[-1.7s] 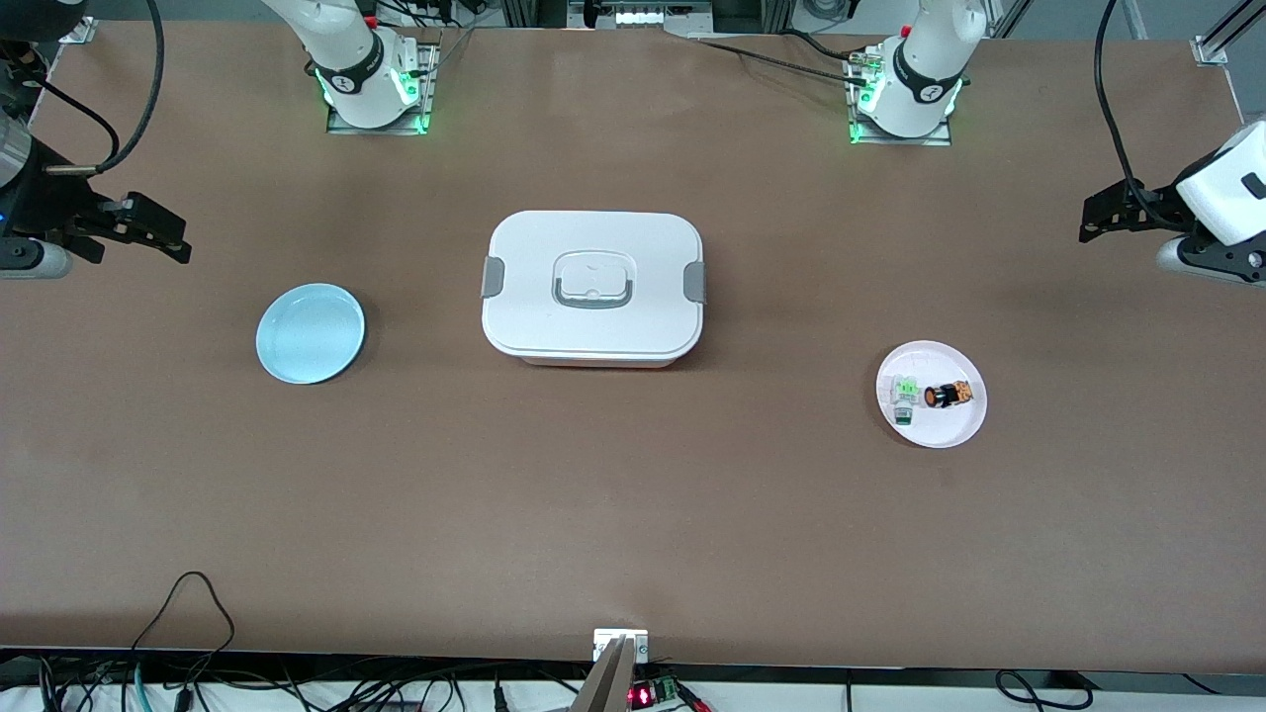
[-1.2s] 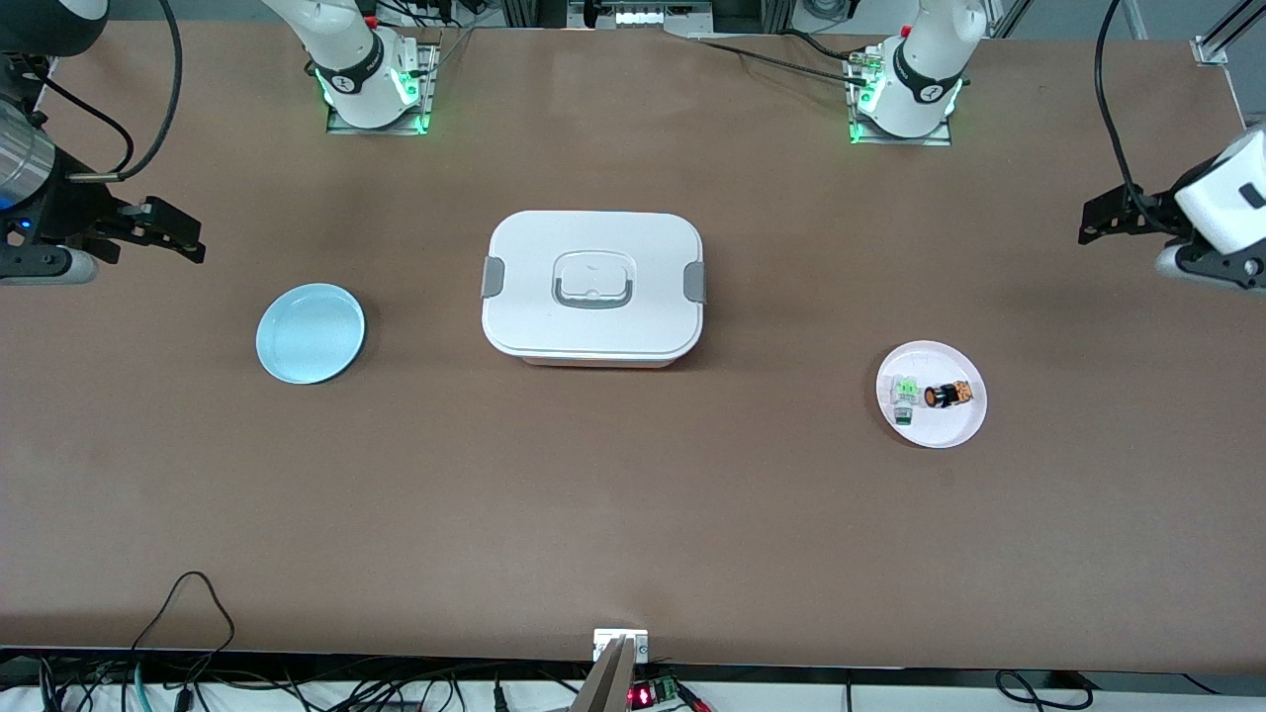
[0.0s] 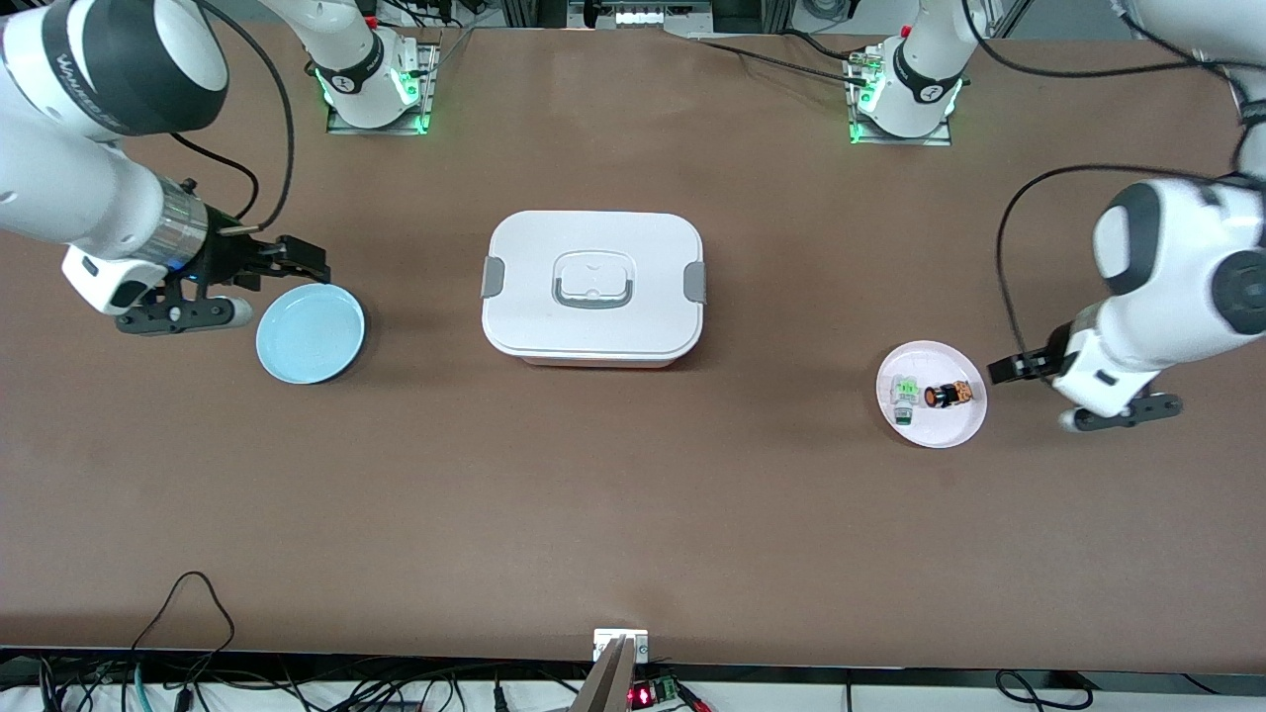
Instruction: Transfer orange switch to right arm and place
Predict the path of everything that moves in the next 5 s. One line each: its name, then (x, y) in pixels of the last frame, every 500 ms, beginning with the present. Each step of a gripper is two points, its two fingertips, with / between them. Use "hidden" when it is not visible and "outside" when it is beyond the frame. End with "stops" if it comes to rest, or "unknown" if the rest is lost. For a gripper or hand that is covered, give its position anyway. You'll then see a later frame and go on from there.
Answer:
orange and black switch: (947, 394) (947, 394) (947, 394) (947, 394) (947, 394) (968, 392) (929, 399) (829, 356) (725, 308) (630, 263) (591, 254)
robot's left gripper: (993, 378)/(1053, 367) (942, 401)/(993, 391) (933, 400)/(982, 390) (920, 400)/(968, 391) (925, 400)/(962, 394) (955, 398)/(997, 398) (905, 390)/(944, 410) (817, 373)/(842, 411) (728, 317)/(736, 372) (622, 236)/(620, 296) (582, 227)/(584, 288)
robot's right gripper: (259, 284)/(323, 277) (278, 288)/(341, 281) (278, 292)/(341, 285) (277, 292)/(341, 285) (277, 292)/(340, 285) (282, 292)/(344, 285) (358, 270)/(404, 256) (417, 256)/(441, 234) (444, 255)/(459, 234) (506, 260)/(506, 251) (552, 258)/(552, 258)

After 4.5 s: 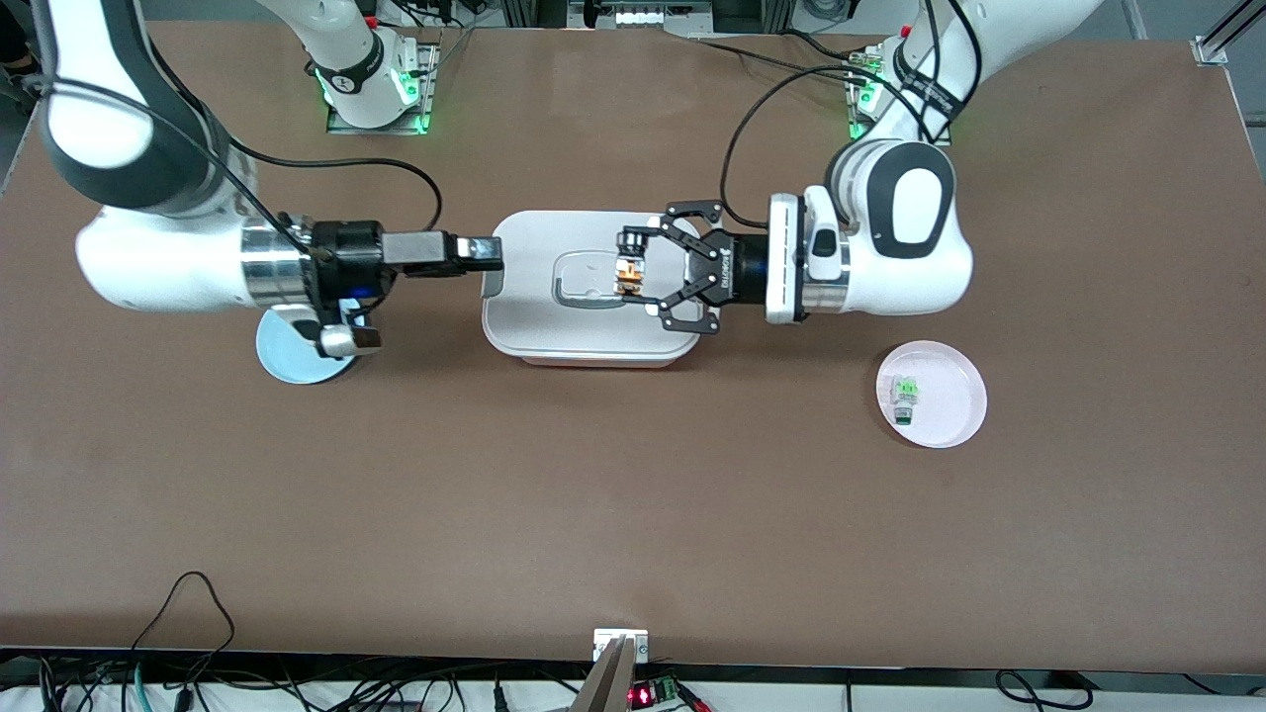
orange and black switch: (631, 263) (591, 254) (583, 265) (578, 269) (576, 269) (576, 269) (574, 269) (562, 275) (523, 292) (442, 307) (350, 310)
robot's left gripper: (623, 236)/(621, 297) (582, 228)/(585, 288) (571, 239)/(576, 300) (568, 242)/(573, 303) (566, 240)/(571, 301) (566, 240)/(571, 301) (570, 230)/(577, 309) (573, 232)/(581, 313) (583, 234)/(589, 315) (607, 240)/(617, 316) (626, 259)/(650, 321)
robot's right gripper: (505, 260)/(505, 250) (551, 258)/(551, 259) (577, 247)/(575, 249) (590, 258)/(588, 265) (591, 269)/(589, 275) (594, 271)/(593, 274) (593, 272)/(592, 275) (592, 273)/(591, 276) (537, 299)/(541, 299) (446, 312)/(461, 298) (344, 324)/(360, 300)

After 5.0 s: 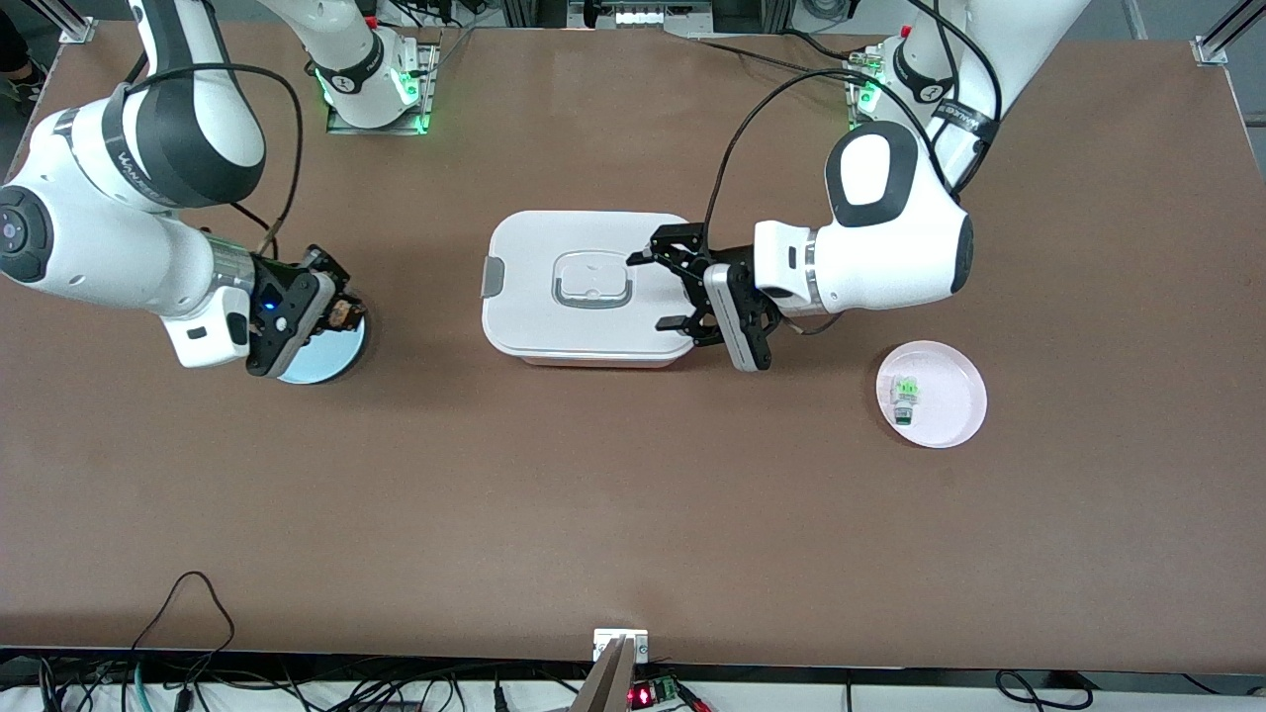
orange and black switch: (342, 311) (307, 317) (307, 330) (309, 347) stops
robot's left gripper: (629, 262)/(655, 321) (693, 285)/(735, 324) (819, 307)/(877, 332) (924, 277)/(995, 287) (1066, 303)/(1142, 296) (1054, 264)/(1131, 263) (1044, 260)/(1122, 261) stops
robot's right gripper: (336, 325)/(351, 301) (300, 332)/(311, 308) (302, 349)/(308, 327) (308, 359)/(314, 338) (303, 367)/(313, 328) (276, 380)/(293, 327) (224, 351)/(265, 299) (178, 283)/(244, 250) (74, 220)/(162, 204) (65, 241)/(154, 231) (72, 244)/(157, 241)

